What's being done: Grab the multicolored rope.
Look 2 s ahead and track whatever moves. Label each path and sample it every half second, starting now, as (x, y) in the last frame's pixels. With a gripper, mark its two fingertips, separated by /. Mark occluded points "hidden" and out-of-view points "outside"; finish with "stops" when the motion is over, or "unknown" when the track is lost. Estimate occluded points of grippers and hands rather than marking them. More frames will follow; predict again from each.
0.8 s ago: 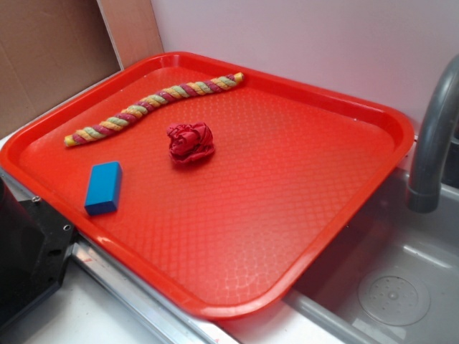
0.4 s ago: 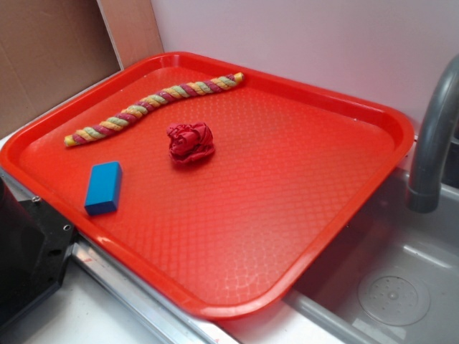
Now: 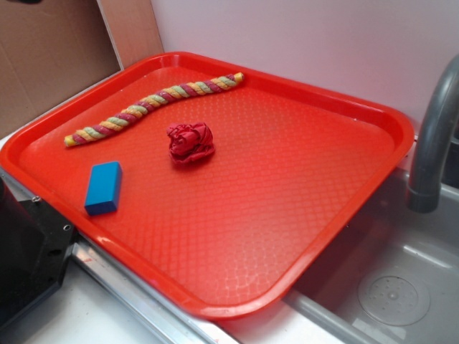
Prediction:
robot's right gripper: outside (39, 17)/(79, 21) (83, 55)/(121, 62) (105, 96)/(139, 104) (126, 115)/(154, 123)

